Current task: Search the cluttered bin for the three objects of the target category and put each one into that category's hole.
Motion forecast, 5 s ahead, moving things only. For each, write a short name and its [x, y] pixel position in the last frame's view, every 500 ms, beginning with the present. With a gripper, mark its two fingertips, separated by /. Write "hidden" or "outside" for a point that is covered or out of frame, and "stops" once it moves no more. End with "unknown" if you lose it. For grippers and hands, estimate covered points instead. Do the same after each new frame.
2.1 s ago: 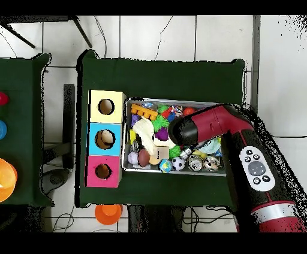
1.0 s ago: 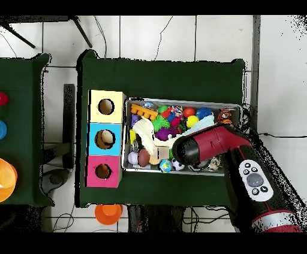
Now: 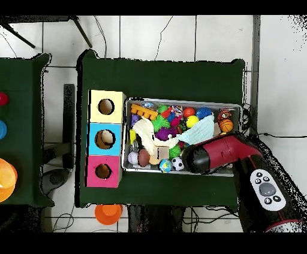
light blue cloth: [200, 134] [200, 134] [200, 134] [199, 133] [199, 133] [198, 133] [188, 134] [174, 136] [167, 136] [162, 138] [157, 139]
yellow ball: [193, 122] [193, 122] [193, 122] [192, 121] [192, 121] [192, 121] [191, 121] [189, 121] [185, 121] stops
robot gripper: [187, 155]/[201, 150] [192, 153]/[206, 149] [194, 152]/[207, 147] [197, 150]/[204, 147] [198, 149]/[202, 148] [196, 150]/[200, 149] [182, 150]/[186, 149] [163, 151]/[166, 150] [157, 151]/[161, 150] [153, 153]/[157, 152] [146, 154]/[150, 153]

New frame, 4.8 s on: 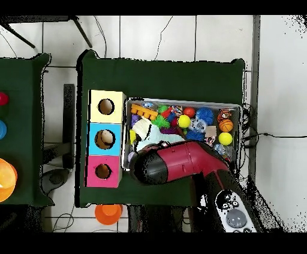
robot gripper: [149, 154]/[153, 153] [141, 155]/[146, 153] [138, 156]/[150, 152] [146, 156]/[160, 151] [171, 156]/[186, 152] [192, 158]/[206, 153] [198, 157]/[212, 153] [196, 156]/[210, 152] [193, 157]/[207, 153] [190, 158]/[205, 153] [189, 157]/[203, 152]

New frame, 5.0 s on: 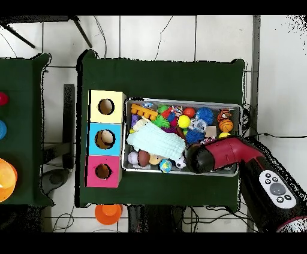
robot gripper: [189, 157]/[203, 152] [186, 156]/[201, 151] [179, 151]/[193, 146] [177, 150]/[191, 145] [179, 149]/[194, 144] [182, 150]/[197, 145] [185, 152]/[199, 147] [183, 152]/[197, 147] [180, 152]/[195, 148] [181, 153]/[195, 148] [183, 154]/[197, 150]

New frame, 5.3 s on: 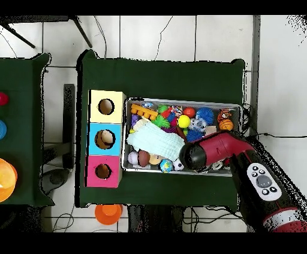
robot gripper: [184, 155]/[199, 150] [191, 159]/[206, 154] [192, 159]/[207, 154] [189, 160]/[204, 155] [187, 162]/[201, 157] [186, 162]/[200, 158] [186, 162]/[200, 158] [189, 162]/[203, 158] [192, 162]/[206, 158] [189, 162]/[203, 157] [182, 158]/[197, 153]

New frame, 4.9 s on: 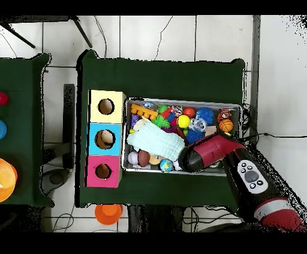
crushed silver can: [213, 162] [212, 161] [213, 161] [214, 163] hidden [231, 168] [231, 168] [231, 168] hidden hidden [231, 168]
robot gripper: [183, 159]/[198, 154] [179, 157]/[193, 152] [178, 156]/[193, 151] [186, 157]/[200, 152] [201, 160]/[215, 155] [198, 158]/[209, 154] [194, 155]/[203, 152] [186, 156]/[195, 153] [168, 159]/[176, 156] [141, 160]/[150, 157] [120, 164]/[128, 161]

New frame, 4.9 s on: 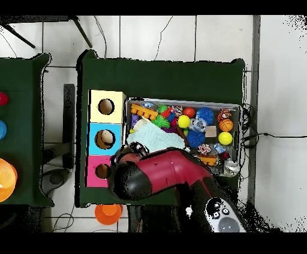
robot gripper: [123, 163]/[132, 161] [105, 168]/[113, 165] [102, 167]/[111, 164] [98, 166]/[106, 163] [92, 169]/[101, 166] [90, 174]/[99, 171] [92, 177]/[101, 174] [94, 177]/[102, 174] [93, 177]/[104, 173] [91, 178]/[105, 173] [90, 178]/[105, 173]

